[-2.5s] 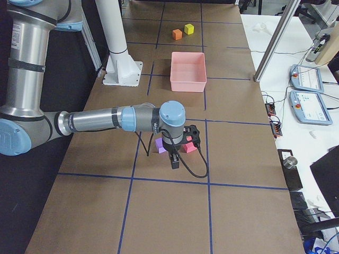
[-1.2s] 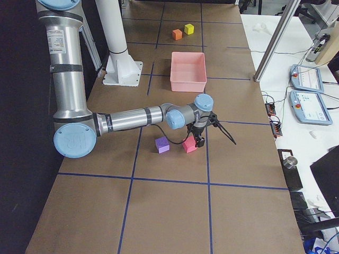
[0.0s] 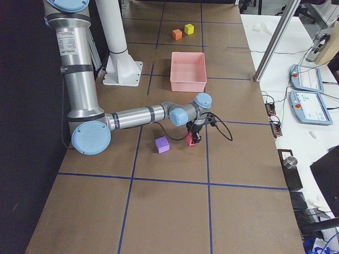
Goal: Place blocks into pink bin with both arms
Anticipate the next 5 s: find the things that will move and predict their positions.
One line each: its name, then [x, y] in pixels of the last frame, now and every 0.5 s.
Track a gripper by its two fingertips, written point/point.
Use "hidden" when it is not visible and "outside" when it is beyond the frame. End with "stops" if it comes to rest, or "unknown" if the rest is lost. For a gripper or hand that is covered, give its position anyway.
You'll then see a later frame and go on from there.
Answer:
red block: [192, 139] [190, 115] [188, 91] [186, 73] [184, 71] [182, 70] [181, 69] [181, 69] [181, 69] hidden hidden
yellow block: [189, 29] hidden hidden hidden hidden hidden hidden hidden hidden hidden [200, 32]
robot's left gripper: outside outside outside outside/[190, 2] [196, 9]/[190, 13] [196, 18]/[189, 21] [194, 21]/[187, 24] [191, 25]/[185, 28] [191, 28]/[186, 30] [196, 30]/[193, 32] [200, 30]/[199, 31]
robot's right gripper: [189, 134]/[192, 142] [197, 97]/[199, 104] [193, 65]/[192, 71] [189, 54]/[186, 62] [187, 57]/[186, 65] [188, 61]/[188, 71] [188, 63]/[188, 73] [187, 65]/[188, 74] [189, 66]/[190, 76] [190, 78]/[194, 89] [183, 100]/[189, 112]

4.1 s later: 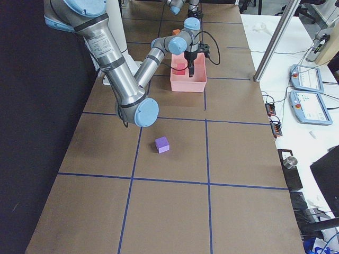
purple block: [162, 144] [162, 144] [162, 144] [162, 144] [162, 144] [163, 142] [165, 134] [168, 126] [173, 105] [181, 73] [181, 74]
yellow block: hidden hidden [200, 34] [198, 46] [197, 57] [195, 66] stops
robot's left gripper: [191, 29]/[187, 30] [197, 30]/[194, 32] [200, 30]/[199, 32] [191, 41]/[190, 44] [188, 41]/[188, 46] [188, 41]/[188, 46] [188, 41]/[188, 46] [187, 40]/[186, 45] [188, 32]/[182, 37] [187, 24]/[180, 28] [184, 24]/[177, 27]
robot's right gripper: [189, 67]/[191, 77] [190, 81]/[194, 92] [181, 103]/[187, 115] [168, 122]/[176, 134] [164, 129]/[170, 142] [162, 135]/[167, 148] [158, 139]/[163, 151] [162, 132]/[164, 140] [176, 97]/[176, 105] [181, 66]/[180, 73] [182, 58]/[180, 67]

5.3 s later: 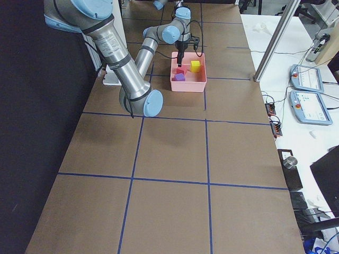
orange block: hidden hidden hidden hidden hidden hidden [190, 38] [184, 51] [179, 62] stops
robot's left gripper: [184, 25]/[177, 29] [184, 27]/[177, 31] [181, 30]/[174, 32] [180, 33]/[173, 36] [179, 35]/[174, 37] [188, 34]/[184, 36] [196, 35]/[193, 37] [191, 43]/[189, 47] [190, 42]/[187, 48] [199, 27]/[195, 32] [201, 3]/[196, 8]
robot's right gripper: [182, 57]/[180, 66] [181, 59]/[179, 68] [181, 61]/[179, 70] [181, 61]/[178, 70] [180, 63]/[180, 72] [186, 71]/[189, 81] [193, 88]/[199, 100] [191, 105]/[199, 118] [186, 117]/[195, 131] [176, 135]/[184, 151] [164, 153]/[168, 172]

